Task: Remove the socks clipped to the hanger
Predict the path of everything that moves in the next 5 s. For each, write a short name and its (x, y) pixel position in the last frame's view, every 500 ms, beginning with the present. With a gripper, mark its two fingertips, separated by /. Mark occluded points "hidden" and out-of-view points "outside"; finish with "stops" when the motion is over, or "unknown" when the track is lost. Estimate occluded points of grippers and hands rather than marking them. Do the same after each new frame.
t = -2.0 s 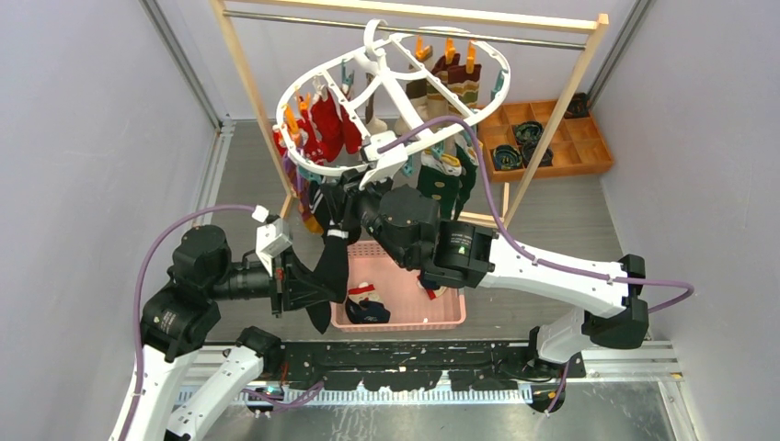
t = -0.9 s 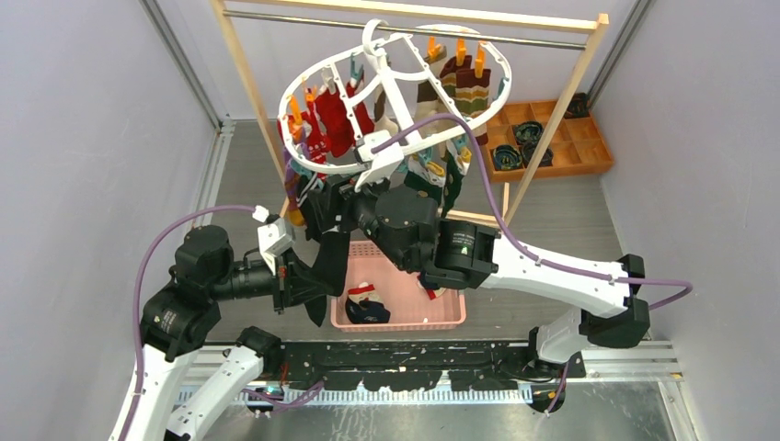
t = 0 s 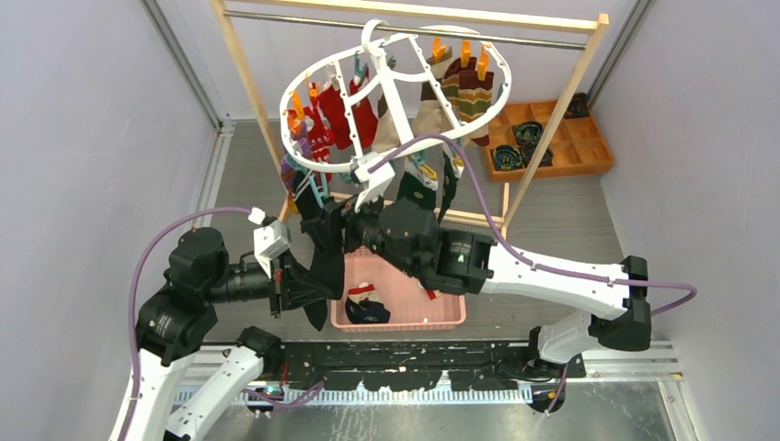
black sock with white stripes: (324, 270) (327, 269) (327, 268) (327, 271) (327, 290) (332, 303) (362, 292) (391, 281) stops
black sock with white stripes: (312, 208) (318, 210) (316, 207) (316, 207) (323, 211) (330, 215) (333, 218) (335, 221) (341, 225) (342, 223) (349, 229)
purple sock with orange stripes: (300, 189) (305, 197) (301, 195) (302, 194) (306, 194) (310, 196) (313, 201) (316, 206) (319, 210) stops
purple sock with orange stripes: (291, 180) (299, 189) (295, 186) (295, 185) (298, 186) (302, 187) (304, 190) (305, 194) (309, 199) (312, 199) (315, 204)
left gripper: (334, 291)/(334, 296) (333, 291)/(333, 296) (331, 291)/(331, 296) (329, 293)/(329, 298) (326, 302)/(326, 307) (323, 305)/(323, 312) (318, 285)/(326, 307) (314, 265)/(329, 302) (312, 258)/(330, 300) stops
right gripper: (303, 224)/(325, 202) (305, 205)/(329, 191) (313, 186)/(326, 182) (318, 194)/(328, 188) (323, 251)/(336, 229) (328, 291)/(342, 265) (360, 278)/(370, 262) (391, 265)/(397, 259) (408, 264)/(414, 248) (401, 274)/(409, 253) (377, 291)/(378, 262)

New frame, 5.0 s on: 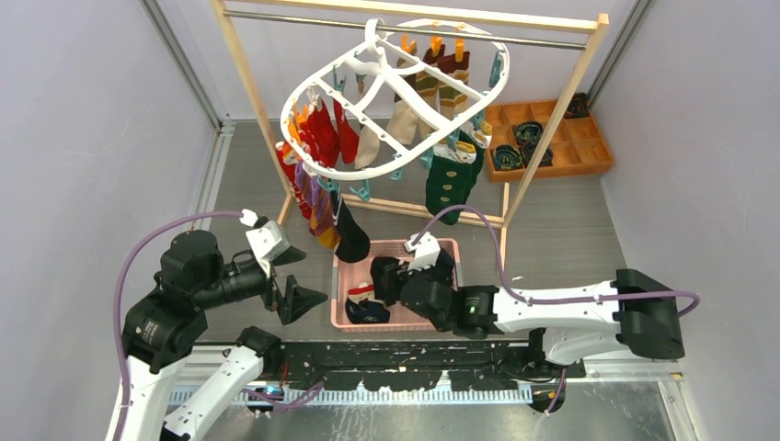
black sock with white stripes: (350, 230) (343, 224) (346, 227) (347, 255) (347, 284) (350, 272) (353, 259) (346, 255) (343, 258) stops
purple sock with orange stripes: (325, 213) (323, 210) (327, 211) (335, 213) (343, 216) (342, 214) (340, 212) (329, 212) (327, 208) (323, 205) (319, 206)
left gripper: (307, 255)/(328, 297) (302, 257)/(324, 300) (300, 259)/(322, 302) (319, 260)/(333, 302) (339, 261)/(345, 301) (343, 267)/(346, 292) (347, 274)/(347, 282) (345, 276)/(345, 281) (341, 285)/(341, 290) (340, 290)/(340, 295) (339, 291)/(339, 296)
right gripper: (375, 292)/(375, 262) (328, 246)/(354, 239) (341, 242)/(347, 239) (342, 264)/(347, 260) (344, 287)/(346, 282) (341, 277)/(354, 269) (338, 267)/(362, 256) (333, 221)/(366, 208) (331, 215)/(356, 199) (326, 201)/(345, 189) (322, 195)/(337, 186)

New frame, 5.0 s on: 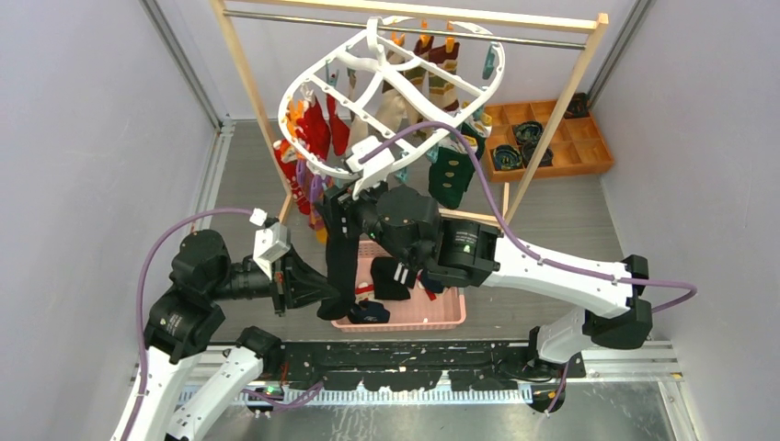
black sock with white stripes: (340, 262) (338, 263) (338, 275) (334, 302) (333, 308) (350, 310) (398, 289) (426, 284) stops
purple sock with orange stripes: (319, 206) (317, 205) (319, 205) (339, 210) (365, 217) (390, 220) (395, 221) (382, 220) (363, 215) (357, 214) (347, 226)
purple sock with orange stripes: (308, 196) (308, 196) (310, 196) (324, 204) (342, 215) (354, 220) (357, 220) (347, 219) (337, 215) (325, 211) (316, 211)
left gripper: (339, 291)/(339, 296) (338, 292)/(338, 297) (336, 294)/(336, 298) (334, 298)/(334, 303) (332, 297)/(332, 301) (332, 272)/(335, 312) (330, 266)/(335, 318) (329, 264)/(335, 315) (327, 263)/(334, 314) (322, 265)/(331, 316) (319, 260)/(332, 309)
right gripper: (323, 195)/(338, 186) (312, 195)/(330, 184) (320, 180)/(329, 178) (333, 224)/(356, 205) (332, 280)/(348, 262) (351, 300)/(354, 295) (403, 280)/(406, 269) (412, 266)/(418, 244) (363, 245)/(383, 234) (350, 219)/(359, 216) (345, 235)/(350, 232)

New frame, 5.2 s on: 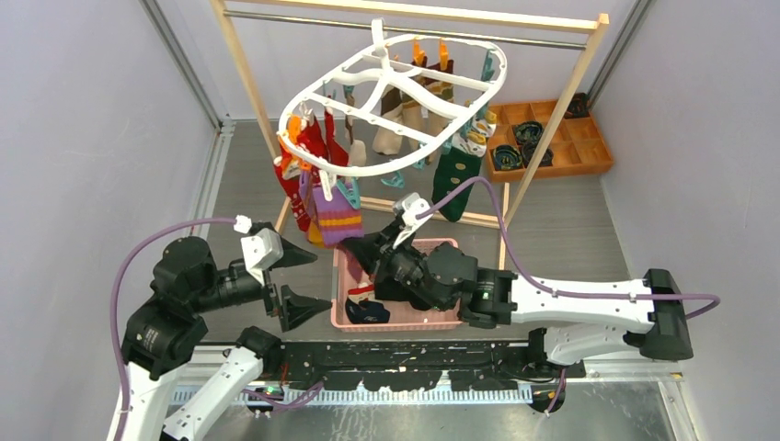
purple sock with orange stripes: (342, 231) (351, 259) (354, 264) (352, 263) (349, 262) (347, 262) (346, 262) (345, 264) (344, 280) (342, 295) (346, 293)
purple sock with orange stripes: (312, 211) (336, 215) (339, 216) (333, 215) (327, 215) (325, 215) (327, 215) stops
left gripper: (318, 257)/(333, 305) (330, 254)/(341, 299) (339, 255)/(347, 299) (341, 265)/(346, 295) (343, 277)/(345, 291) (343, 285)/(343, 290) (342, 286)/(342, 291) (342, 287)/(342, 292) (339, 291)/(339, 295) (338, 293)/(338, 297) (335, 269)/(338, 306)
right gripper: (341, 245)/(346, 241) (339, 276)/(342, 272) (342, 284)/(344, 280) (333, 262)/(351, 254) (322, 235)/(359, 222) (317, 209)/(360, 197) (321, 189)/(353, 185) (327, 185)/(347, 183) (325, 198)/(351, 189) (330, 260)/(358, 239) (349, 295)/(357, 284)

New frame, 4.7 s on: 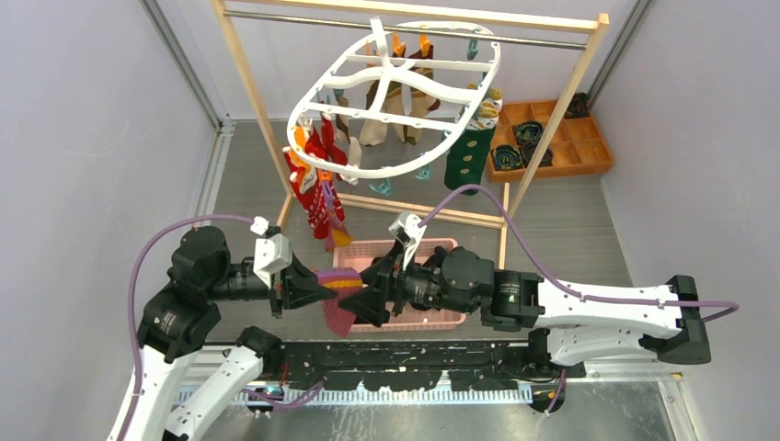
purple sock with orange stripes: (341, 297) (358, 290) (387, 284) (384, 280) (388, 278) stops
purple sock with orange stripes: (334, 214) (330, 216) (330, 216) (329, 215) (327, 213) (325, 211) (331, 227) (347, 251) (358, 269) (350, 266) (343, 256)
left gripper: (338, 292)/(338, 297) (329, 259)/(337, 309) (314, 256)/(330, 306) (307, 253)/(326, 300) (297, 245)/(325, 287) (298, 247)/(322, 292) (310, 249)/(329, 293) (327, 246)/(342, 289) (343, 248)/(352, 290) (347, 268)/(349, 304) (347, 285)/(347, 292)
right gripper: (338, 303)/(358, 275) (367, 284)/(370, 280) (409, 262)/(414, 257) (405, 262)/(413, 253) (368, 276)/(382, 256) (321, 246)/(345, 233) (336, 243)/(342, 239) (346, 270)/(350, 265) (353, 291)/(355, 286) (344, 286)/(349, 280) (338, 269)/(355, 253)

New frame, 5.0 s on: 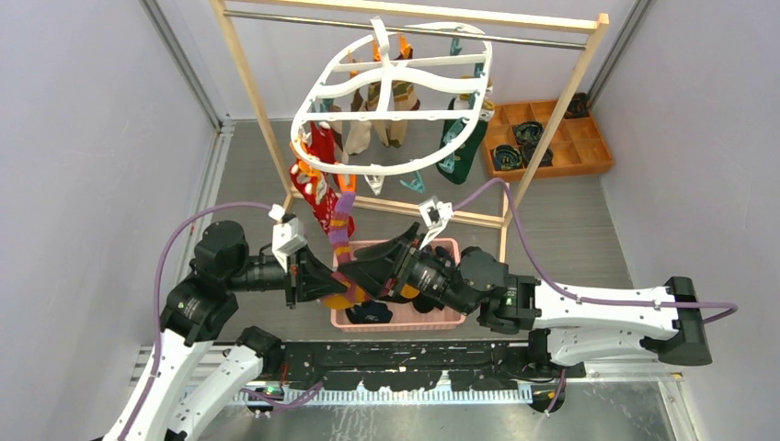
white oval clip hanger: (390, 96) (390, 99) (391, 97) (385, 97) (374, 94) (373, 92) (370, 92) (370, 93) (374, 92) (370, 90) (368, 90)
purple sock with orange stripes: (342, 256) (338, 255) (337, 253) (333, 251) (330, 249) (328, 250) (326, 252) (325, 253) (326, 250) (322, 241) (322, 241)
left gripper: (347, 286)/(347, 291) (344, 284)/(344, 289) (342, 283)/(342, 288) (339, 281)/(339, 286) (336, 281)/(336, 285) (335, 282)/(335, 287) (333, 285)/(333, 290) (329, 285)/(329, 289) (323, 277)/(323, 282) (322, 269)/(322, 274) (321, 267)/(321, 272)
right gripper: (338, 268)/(356, 251) (320, 205)/(356, 197) (318, 179)/(353, 175) (316, 178)/(346, 173) (314, 174)/(334, 173) (314, 171)/(332, 172) (311, 171)/(330, 172) (308, 182)/(332, 180) (306, 196)/(340, 188) (302, 177)/(336, 161) (300, 182)/(334, 164)

